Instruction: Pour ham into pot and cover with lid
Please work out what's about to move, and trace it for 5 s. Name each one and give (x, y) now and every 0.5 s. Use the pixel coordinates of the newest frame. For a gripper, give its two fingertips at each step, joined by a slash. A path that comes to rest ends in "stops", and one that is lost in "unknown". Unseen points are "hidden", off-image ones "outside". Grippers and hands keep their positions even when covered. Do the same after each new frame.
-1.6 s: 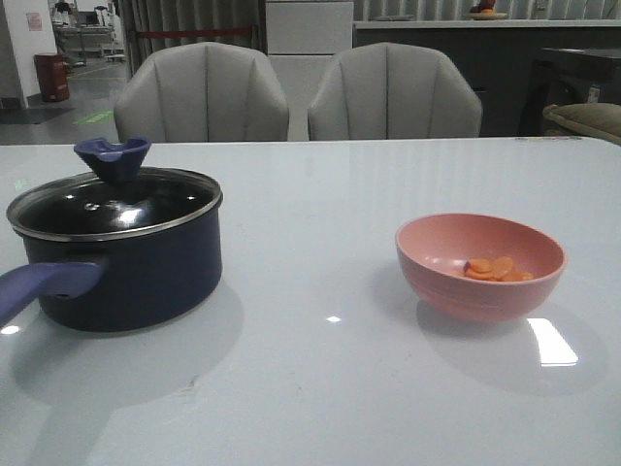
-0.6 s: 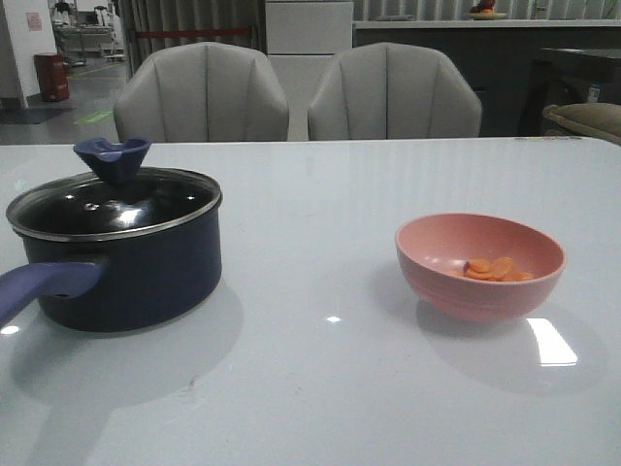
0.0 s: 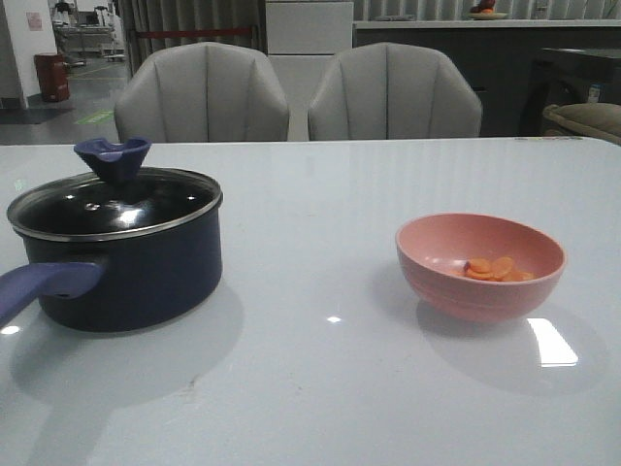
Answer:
glass lid with blue knob: (115, 198) (115, 198) (115, 198) (115, 198) (115, 198) (115, 198) (115, 198) (118, 191) (102, 155) (34, 114) hidden
robot's left gripper: outside outside outside outside/(42, 122) (134, 125)/(210, 125) (188, 180)/(256, 181) (199, 212)/(266, 212) (206, 212)/(255, 212) (211, 169)/(258, 170) (34, 147)/(92, 149) outside

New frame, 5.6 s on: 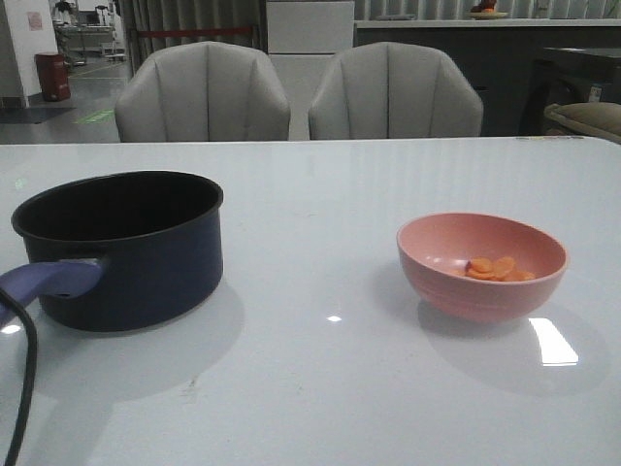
pink bowl: (481, 266) (481, 266) (481, 266) (481, 266) (481, 266) (481, 266) (481, 266) (481, 264) (481, 258) (480, 252) (358, 167)
orange ham slices: (493, 272) (493, 272) (493, 272) (493, 272) (493, 272) (493, 272) (493, 272) (493, 270) (494, 265) (495, 260) (368, 187)
robot's left gripper: outside/(6, 339) outside/(9, 300) outside/(38, 177) outside outside outside stops
robot's right gripper: outside outside outside outside outside outside outside outside (534, 184)/(586, 196) (530, 197)/(548, 202) (454, 74)/(470, 78)

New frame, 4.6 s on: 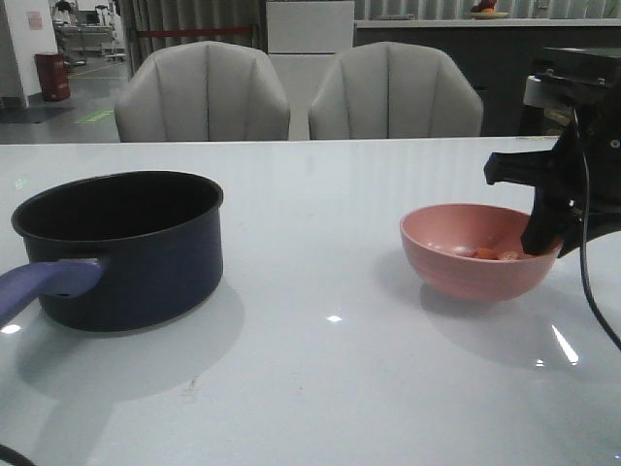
pink bowl: (480, 251) (333, 150) (187, 51) (144, 99) (122, 147) (106, 160) (110, 97) (147, 96) (267, 160) (387, 224) (449, 257)
orange ham slices: (495, 259) (342, 172) (191, 87) (161, 147) (148, 206) hidden hidden hidden hidden hidden hidden
robot's right gripper: (528, 192)/(546, 196) (415, 50)/(432, 54) outside outside (148, 12)/outside (125, 21)/outside outside outside/(276, 3) (481, 75)/(498, 76) (491, 184)/(508, 187) (488, 144)/(523, 149)

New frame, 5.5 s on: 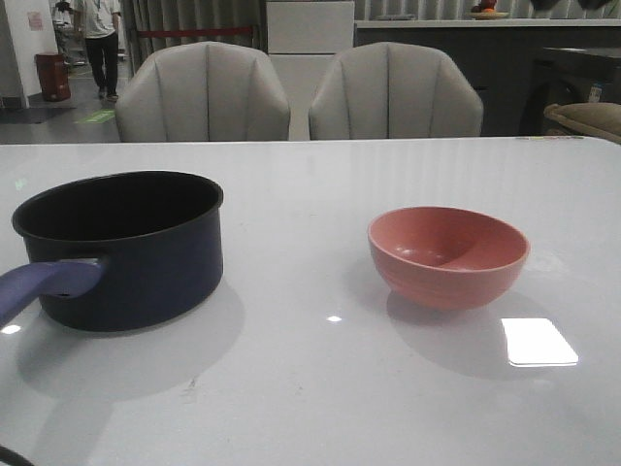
robot's left gripper: outside outside outside outside outside outside outside outside/(18, 301) outside/(8, 315) outside/(19, 334) outside/(3, 344)

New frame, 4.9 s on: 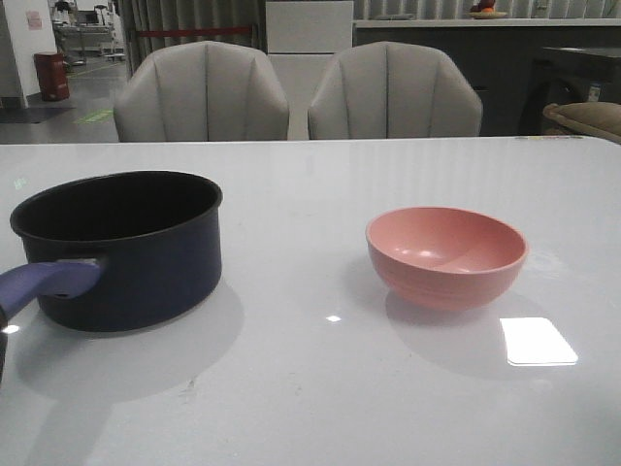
glass lid with blue knob: hidden hidden (21, 121) (66, 141) (120, 163) (112, 152) (109, 164) (108, 173) (109, 190) (111, 197) (112, 198)
robot's left gripper: outside/(3, 345) outside/(10, 319) (39, 176)/(94, 174) (182, 169)/(227, 174) (211, 194)/(254, 196) (205, 180)/(249, 183) (201, 191)/(245, 197) (199, 194)/(243, 201) (201, 212)/(243, 220) (197, 214)/(248, 224) (195, 126)/(246, 132)

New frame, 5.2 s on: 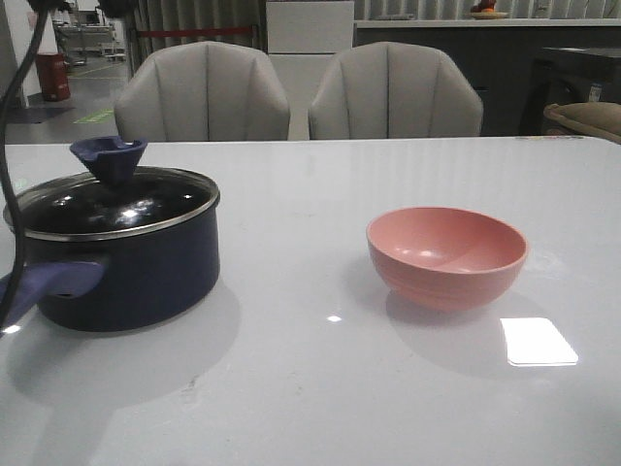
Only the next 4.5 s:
robot's left gripper: (175, 56)/(226, 60) (41, 21)/(94, 24) outside outside outside outside outside outside stops

